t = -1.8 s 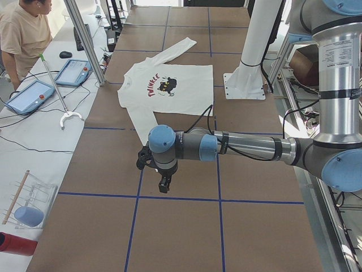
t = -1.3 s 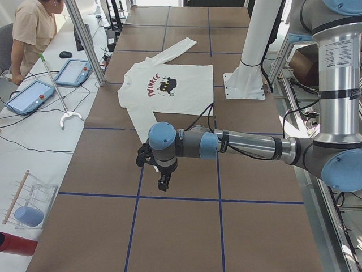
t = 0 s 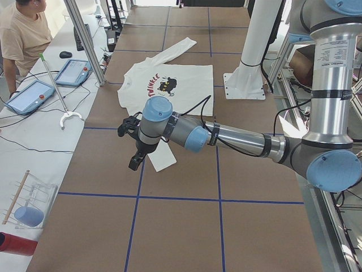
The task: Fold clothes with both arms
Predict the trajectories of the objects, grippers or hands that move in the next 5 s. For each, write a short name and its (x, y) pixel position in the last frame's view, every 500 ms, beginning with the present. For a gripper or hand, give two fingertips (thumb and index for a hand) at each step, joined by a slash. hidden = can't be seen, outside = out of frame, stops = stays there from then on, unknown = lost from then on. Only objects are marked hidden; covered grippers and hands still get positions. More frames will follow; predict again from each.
robot's right gripper: (180, 10)/(177, 7) (185, 27)/(183, 24) (188, 35)/(187, 32) (187, 38)/(187, 35) (187, 40)/(187, 37) (186, 40)/(186, 40) (185, 37)/(185, 37) (173, 34)/(173, 34) (157, 29)/(157, 29) (146, 40)/(146, 40) (144, 75)/(144, 75)

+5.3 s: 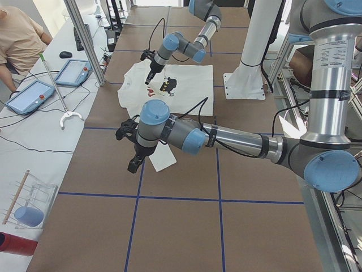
hand on the left: (18, 91)/(15, 95) (18, 91)/(15, 95) (18, 91)/(15, 95) (18, 91)/(15, 95) (17, 83)/(16, 88) (17, 63)/(18, 69) (16, 43)/(20, 50) (23, 41)/(28, 46) (34, 52)/(39, 54) (38, 55)/(43, 56) (38, 54)/(43, 55)
robot's left gripper: (134, 171)/(146, 155) (131, 165)/(144, 150) (121, 147)/(136, 134) (140, 139)/(153, 127) (158, 153)/(167, 141) (171, 165)/(181, 154) (173, 165)/(181, 155) (174, 163)/(180, 156) (174, 162)/(178, 158) (171, 160)/(171, 160) (160, 156)/(160, 156)
robot's right gripper: (146, 83)/(146, 83) (143, 87)/(147, 82) (137, 73)/(141, 65) (139, 45)/(140, 39) (154, 23)/(152, 18) (168, 12)/(165, 8) stops

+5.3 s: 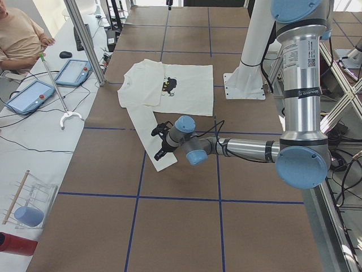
white long-sleeved printed shirt: (163, 99) (163, 99) (163, 99) (163, 99) (163, 99) (163, 99) (163, 99) (163, 98) (163, 96) (163, 93) (164, 89)
hand on the left: (38, 53)/(44, 54) (39, 45)/(45, 47) (40, 37)/(46, 40) (39, 35)/(45, 38) (36, 38)/(42, 42) (39, 42)/(44, 44) stops
hand on the right: (50, 40)/(55, 41) (47, 38)/(49, 40) (44, 36)/(44, 40) (43, 36)/(41, 40) (42, 38)/(39, 42) (43, 39)/(42, 44) stops
robot's left gripper: (157, 159)/(162, 154) (156, 164)/(166, 155) (160, 164)/(169, 156) (163, 164)/(173, 156) (165, 164)/(175, 156) (166, 165)/(176, 157) (168, 163)/(173, 159) (170, 160)/(170, 160) (154, 147)/(155, 147) (133, 112)/(133, 112) (133, 72)/(134, 71)
robot's right gripper: (169, 11)/(167, 6) (170, 11)/(168, 6) (170, 11)/(168, 6) (170, 11)/(168, 6) (170, 11)/(168, 6) (170, 11)/(168, 6) (171, 11)/(168, 6) (171, 11)/(168, 6) (171, 11)/(169, 6) (175, 11)/(172, 6) (178, 9)/(176, 4)

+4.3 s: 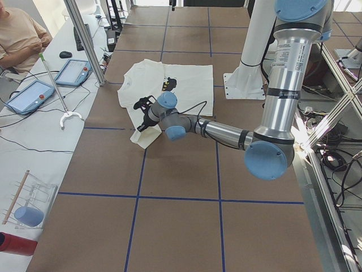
white long-sleeved printed shirt: (163, 94) (164, 91) (165, 87) stops
robot's left gripper: (139, 127)/(139, 127) (129, 85)/(129, 85) (144, 59)/(144, 58) (156, 58)/(156, 58) (160, 55)/(162, 49) (155, 62)/(160, 53) (141, 78)/(150, 71) (122, 99)/(135, 93) (121, 104)/(134, 97) stops
robot's right gripper: (173, 11)/(171, 6) (178, 9)/(175, 4) (179, 9)/(176, 4) (179, 9)/(176, 4) (178, 9)/(176, 4) (171, 9)/(168, 4) (163, 21)/(158, 16) (162, 46)/(158, 38) (161, 65)/(157, 55) (161, 71)/(156, 61) (162, 73)/(157, 63)

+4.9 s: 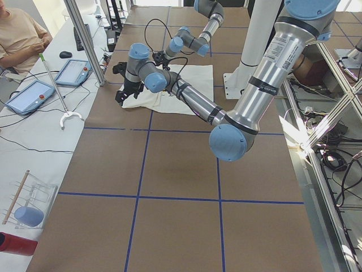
robot's left gripper: (121, 105)/(135, 99) (122, 105)/(135, 99) (123, 103)/(136, 96) (125, 102)/(138, 95) (135, 100)/(145, 90) (164, 100)/(169, 88) (190, 107)/(191, 95) (207, 112)/(205, 102) (210, 115)/(208, 107) (210, 117)/(208, 109) (209, 115)/(208, 113)
robot's right gripper: (162, 73)/(157, 63) (162, 73)/(157, 63) (158, 65)/(153, 56) (154, 54)/(148, 45) (162, 52)/(159, 44) (179, 47)/(179, 42) (198, 51)/(201, 48) (202, 54)/(206, 52) stops

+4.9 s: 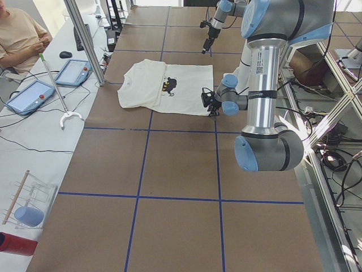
white long-sleeved printed shirt: (165, 87) (165, 87) (165, 86) (165, 86) (165, 86) (165, 86) (166, 86) (174, 84) (183, 83) (178, 85) (175, 87)
robot's left gripper: (209, 116)/(208, 111) (209, 114)/(209, 114) (209, 111)/(209, 111) (209, 109)/(209, 109) (210, 109)/(209, 109) (210, 109)/(209, 109) (210, 108)/(210, 107) (218, 86)/(218, 85) (225, 68)/(225, 67) (199, 71)/(199, 70) (174, 81)/(174, 80)
robot's right gripper: (203, 54)/(206, 52) (203, 55)/(206, 52) (204, 59)/(208, 57) (205, 65)/(208, 63) (208, 67)/(210, 64) (208, 68)/(210, 66) (209, 66)/(209, 66) (214, 49)/(214, 49) (218, 36)/(219, 36) (198, 39)/(198, 39) (175, 42)/(176, 42)

